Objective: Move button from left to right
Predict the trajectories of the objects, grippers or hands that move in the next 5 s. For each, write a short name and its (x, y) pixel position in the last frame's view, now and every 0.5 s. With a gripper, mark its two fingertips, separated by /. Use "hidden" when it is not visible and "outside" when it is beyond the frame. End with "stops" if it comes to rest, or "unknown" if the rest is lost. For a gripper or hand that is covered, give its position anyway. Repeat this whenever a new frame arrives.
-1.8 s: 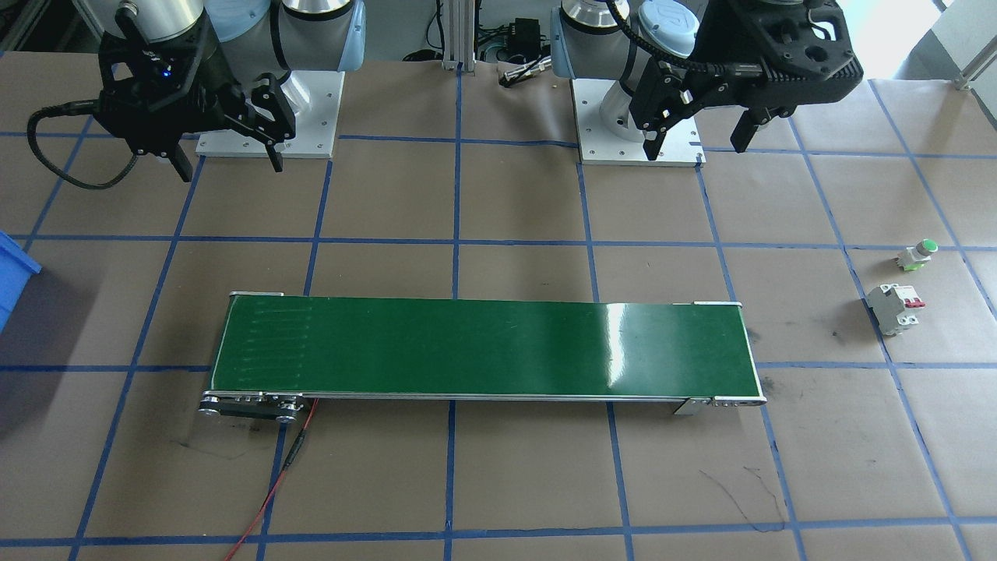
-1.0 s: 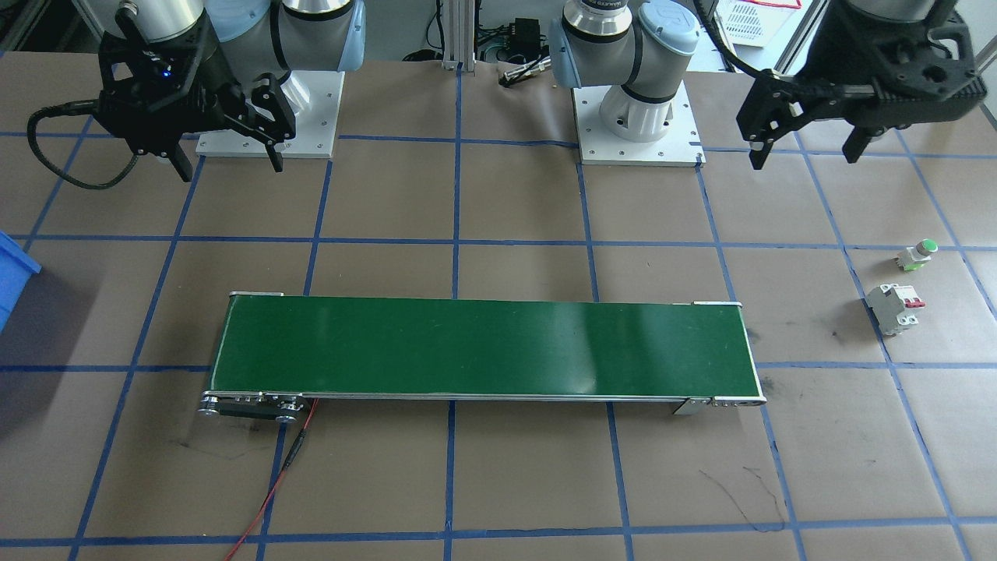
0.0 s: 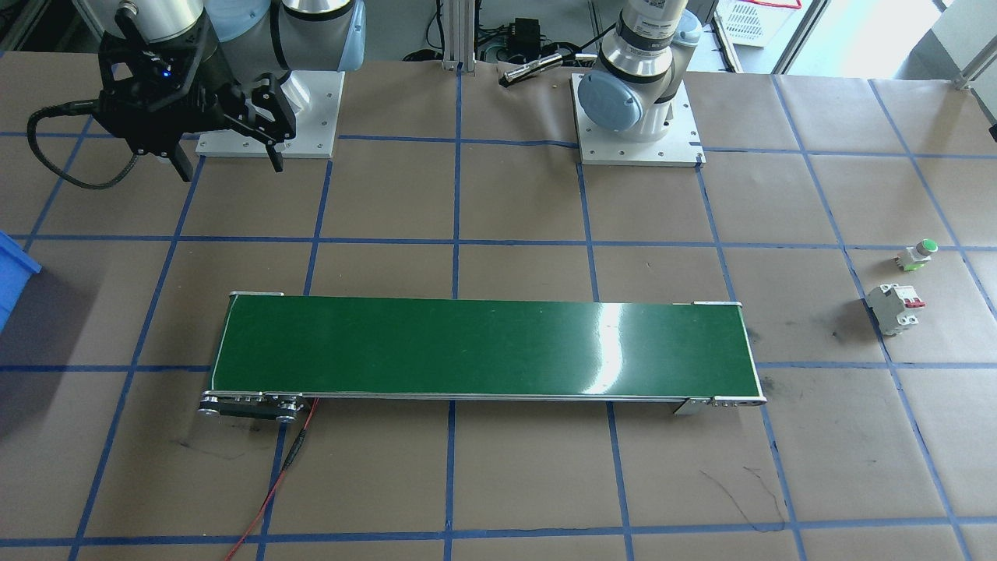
right gripper: outside outside (961, 218)/(995, 217) (946, 223)/(988, 224) (921, 233)/(969, 237) (902, 243)/(947, 250) (898, 251)/(939, 258) (898, 258)/(934, 264) stops

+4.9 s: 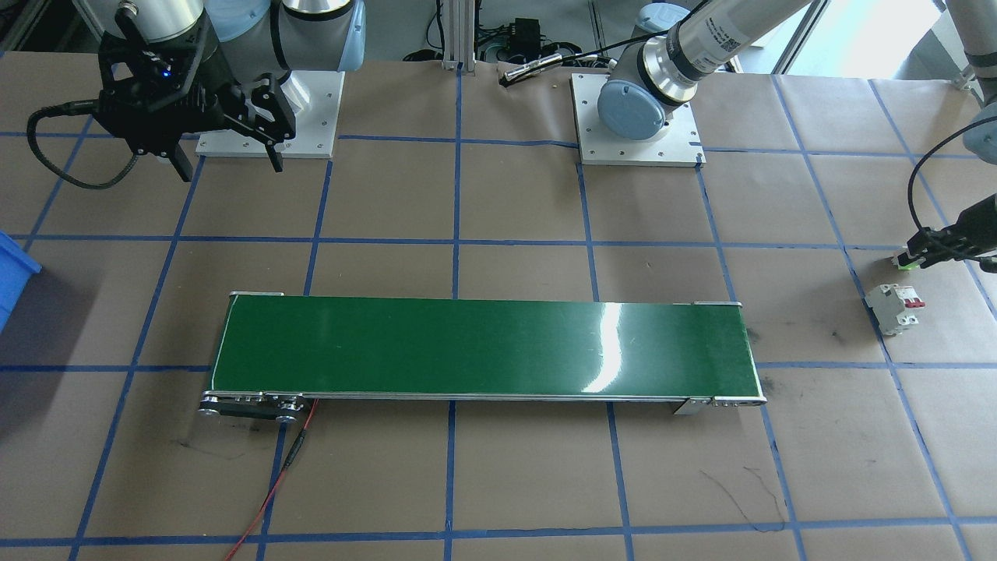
green-capped push button with white and orange body: (913, 256) (934, 241) (955, 227) (916, 241) (861, 263) (806, 287) (763, 310) (740, 332) (720, 350) (710, 346) (697, 345)
right gripper: (899, 260)/(924, 265) (924, 245)/(943, 251) (948, 231)/(962, 238) (910, 245)/(918, 257) (856, 267)/(862, 282) (804, 288)/(808, 307) (764, 309)/(766, 330) (743, 327)/(744, 350) (724, 342)/(724, 366) (714, 338)/(714, 362) (709, 331)/(710, 362)

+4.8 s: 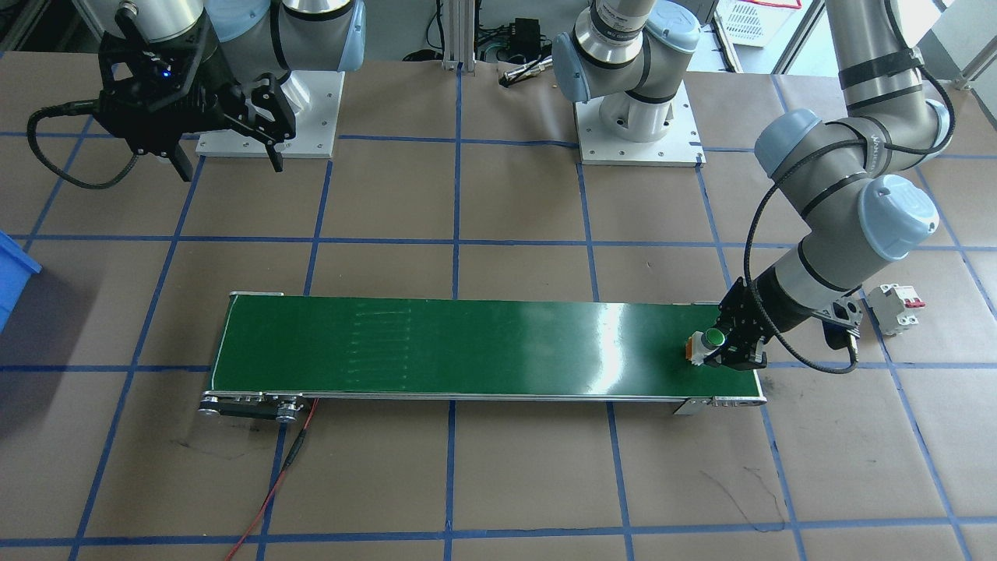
green-capped push button with white and orange body: (704, 344) (687, 346) (670, 347) (631, 347) (587, 345) (542, 344) (500, 344) (457, 343) (414, 342) (370, 341) (326, 340)
left gripper: (189, 179)/(279, 170) (189, 179)/(279, 170) (189, 179)/(279, 170) (195, 186)/(284, 175) (202, 195)/(290, 182) (210, 208)/(296, 193) (227, 263)/(298, 240) (244, 318)/(300, 287) (258, 354)/(300, 317) (269, 364)/(300, 321) (279, 373)/(299, 326)
right gripper: (709, 335)/(709, 360) (710, 326)/(711, 364) (712, 317)/(713, 368) (692, 295)/(728, 332) (667, 271)/(746, 284) (644, 247)/(760, 239) (634, 219)/(741, 212) (623, 192)/(722, 186) (617, 174)/(711, 168) (619, 170)/(712, 164) (620, 166)/(713, 160)

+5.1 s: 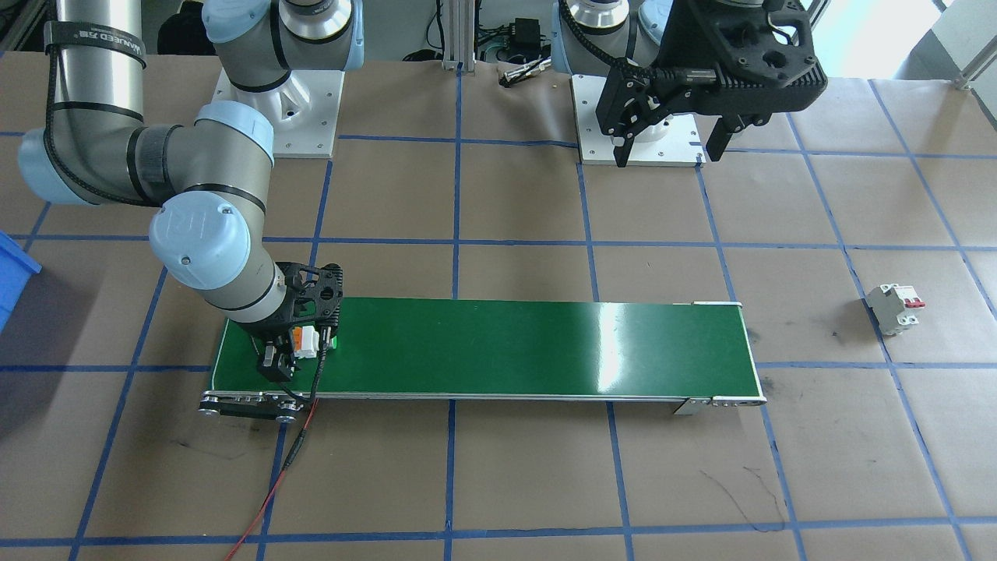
green-capped push button with white and orange body: (313, 340) (280, 340) (247, 341) hidden hidden hidden hidden hidden hidden hidden hidden
left gripper: (282, 376)/(299, 327) (266, 370)/(276, 330) (251, 364)/(254, 333) outside outside outside outside outside outside outside outside

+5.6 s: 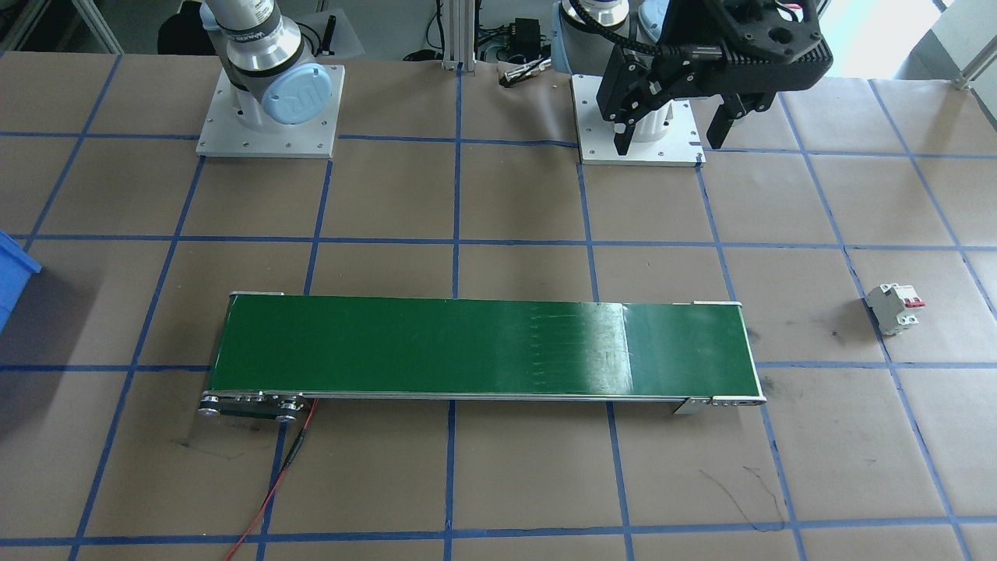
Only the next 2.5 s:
left gripper: outside outside (73, 220)/(154, 167) (130, 203)/(215, 166) (201, 183)/(291, 165) (229, 176)/(320, 167)

